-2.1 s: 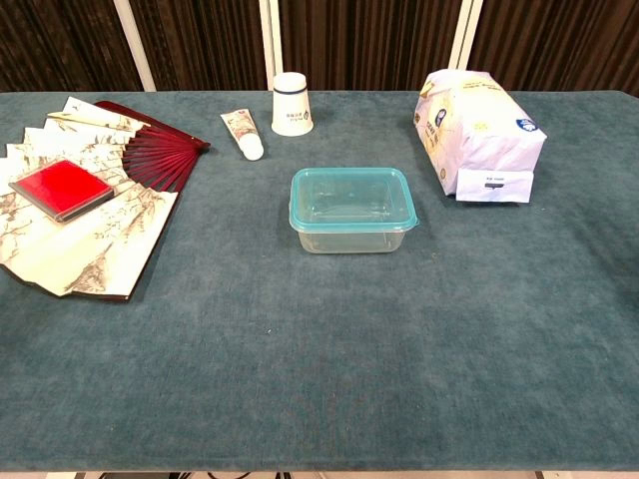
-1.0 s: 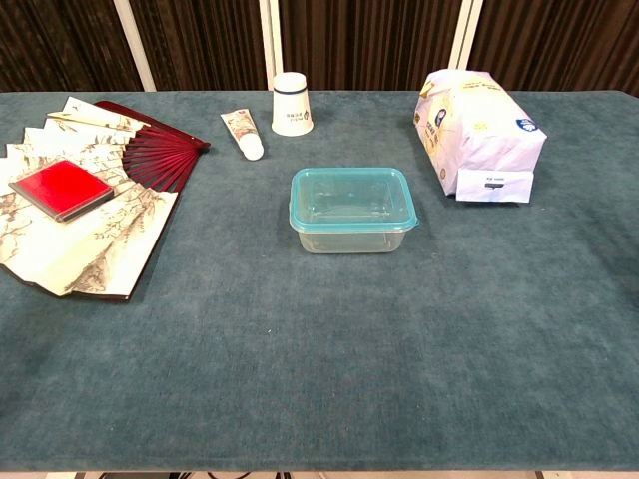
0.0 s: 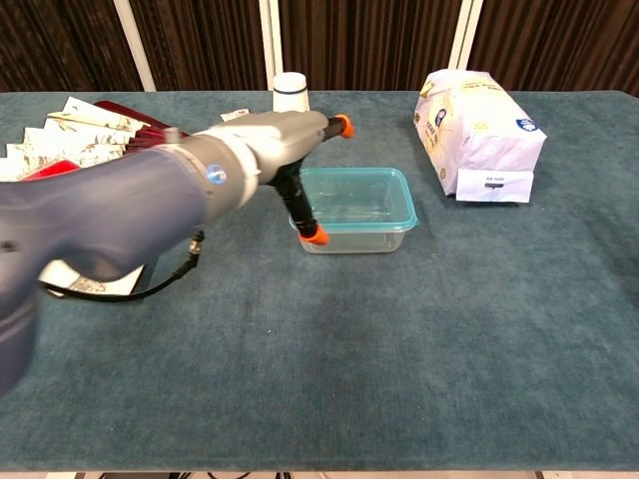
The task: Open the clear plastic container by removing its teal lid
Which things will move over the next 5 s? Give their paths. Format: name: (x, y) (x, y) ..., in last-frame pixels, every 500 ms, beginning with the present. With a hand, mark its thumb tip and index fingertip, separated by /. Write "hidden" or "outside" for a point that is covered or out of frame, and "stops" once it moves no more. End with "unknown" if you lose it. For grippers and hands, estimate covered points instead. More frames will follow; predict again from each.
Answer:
clear plastic container: (352, 214) (353, 213) (354, 211) (360, 210) (371, 228) (389, 257) (407, 266) (408, 269) (410, 269) (410, 274) (412, 268)
teal lid: (352, 200) (353, 199) (354, 197) (360, 196) (372, 214) (391, 243) (408, 252) (409, 256) (411, 256) (412, 260) (413, 254)
left robot hand: (326, 241)/(350, 134) (353, 242)/(362, 144) (359, 244)/(361, 152) (364, 247)/(372, 159) (365, 266)/(399, 180) (374, 297)/(428, 209) (391, 307)/(446, 214) (395, 311)/(446, 217) (399, 313)/(447, 218) (399, 318)/(449, 223) (402, 311)/(450, 214)
right robot hand: outside outside outside outside outside outside (552, 300)/(535, 151) (502, 303)/(495, 159) (483, 308)/(481, 165) (470, 309)/(473, 167) (469, 313)/(472, 170)

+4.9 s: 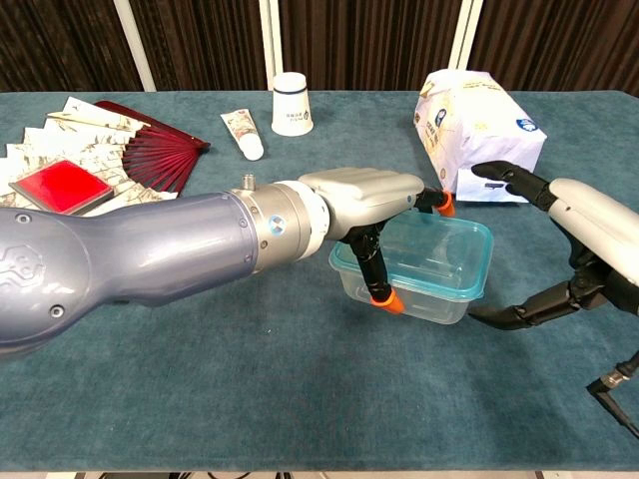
clear plastic container: (411, 267) (415, 268) (414, 269) (414, 272) (413, 272) (410, 272) (407, 276) (409, 274) (405, 278) (402, 277) (396, 274)
teal lid: (412, 253) (417, 254) (416, 256) (416, 258) (415, 257) (412, 252) (410, 250) (412, 253) (408, 255) (405, 254) (401, 248)
left robot hand: (401, 310)/(449, 214) (404, 312)/(454, 217) (404, 313)/(454, 218) (403, 315)/(453, 219) (402, 314)/(451, 220) (400, 313)/(447, 219) (397, 314)/(443, 224) (402, 312)/(444, 222) (397, 318)/(441, 224) (392, 318)/(441, 219) (388, 318)/(442, 217)
right robot hand: (470, 313)/(473, 170) (463, 312)/(468, 170) (463, 308)/(472, 167) (463, 306)/(477, 164) (466, 301)/(485, 160) (469, 289)/(493, 149) (470, 282)/(496, 141) (472, 291)/(494, 149) (465, 291)/(489, 148) (461, 288)/(485, 146) (455, 275)/(485, 136)

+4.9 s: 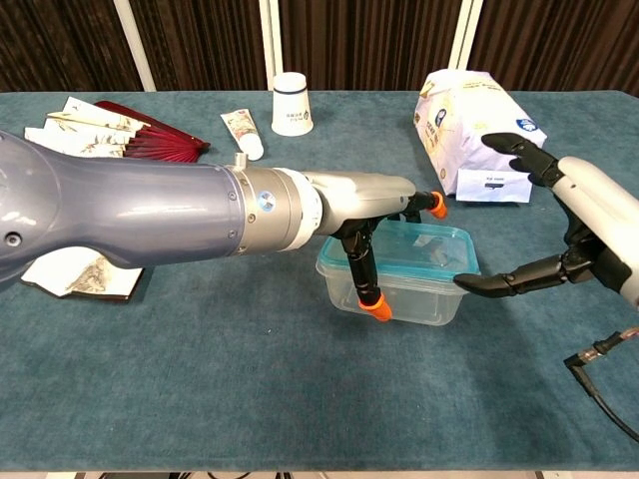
clear plastic container: (396, 274) (394, 274) (420, 290) (415, 278) (406, 282) (408, 282) (406, 272) (398, 277) (392, 284) stops
teal lid: (400, 250) (403, 238) (423, 246) (416, 235) (417, 237) (424, 232) (424, 235) (426, 221) (449, 152) (517, 91) (584, 120)
left robot hand: (387, 317)/(441, 217) (389, 321)/(444, 217) (406, 336)/(465, 229) (403, 322)/(459, 214) (389, 325)/(455, 222) (385, 322)/(455, 219) (375, 309)/(451, 206) (368, 274)/(441, 167) (330, 214)/(398, 97) (238, 168)/(304, 38) (94, 164)/(152, 20)
right robot hand: (455, 279)/(483, 139) (455, 258)/(493, 125) (466, 257)/(504, 128) (464, 252)/(503, 127) (460, 253)/(472, 213) (467, 252)/(474, 229) (465, 242)/(476, 223) (467, 216)/(478, 206) (484, 143)/(496, 134) (551, 78)/(571, 51) (620, 107)/(629, 87)

